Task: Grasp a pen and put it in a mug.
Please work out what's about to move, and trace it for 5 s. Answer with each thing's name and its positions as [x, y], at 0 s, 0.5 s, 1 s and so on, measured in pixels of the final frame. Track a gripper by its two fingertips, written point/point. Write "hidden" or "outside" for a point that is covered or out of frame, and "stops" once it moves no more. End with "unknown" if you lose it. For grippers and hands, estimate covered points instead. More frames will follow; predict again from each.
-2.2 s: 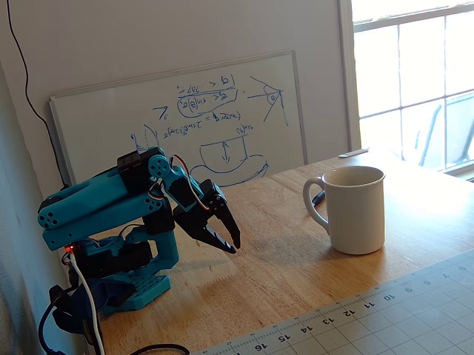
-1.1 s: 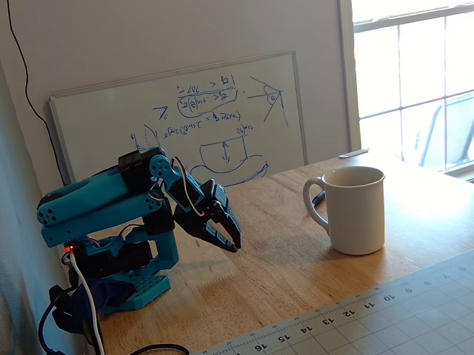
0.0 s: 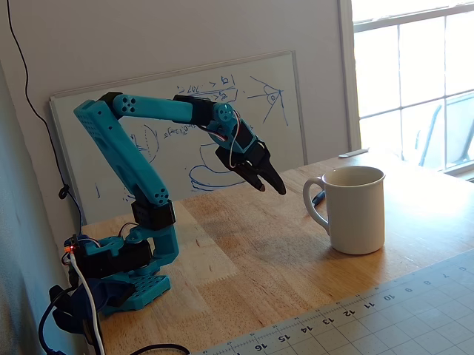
dark pen: [326, 192] [326, 192] [326, 192] [326, 192] [325, 192] [323, 192] [321, 192] [317, 176] [311, 138] [305, 100] [310, 84]
gripper: [265, 194]/[283, 196] [287, 186]/[304, 189] [315, 180]/[332, 183] [322, 194]/[339, 198] [318, 196]/[335, 199] [315, 197]/[320, 198] [315, 197]/[320, 198] [317, 181]/[322, 181] [317, 119]/[322, 119] [306, 94]/[311, 91] [311, 93]/[312, 86]

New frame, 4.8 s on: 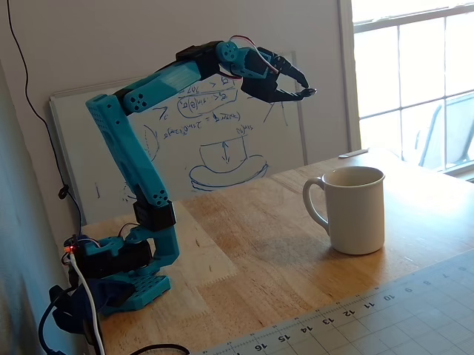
dark pen: [306, 92] [316, 71] [327, 69] [345, 108] [350, 135] [349, 143] [360, 185] stops
gripper: [304, 94]/[308, 87] [318, 69]/[316, 64] [328, 60]/[326, 58] [343, 105]/[341, 102] [350, 135]/[348, 131] [351, 137]/[349, 133] [350, 136]/[339, 117] [335, 98]/[320, 80] [320, 104]/[307, 75] [301, 142]/[307, 96] [282, 140]/[283, 130]

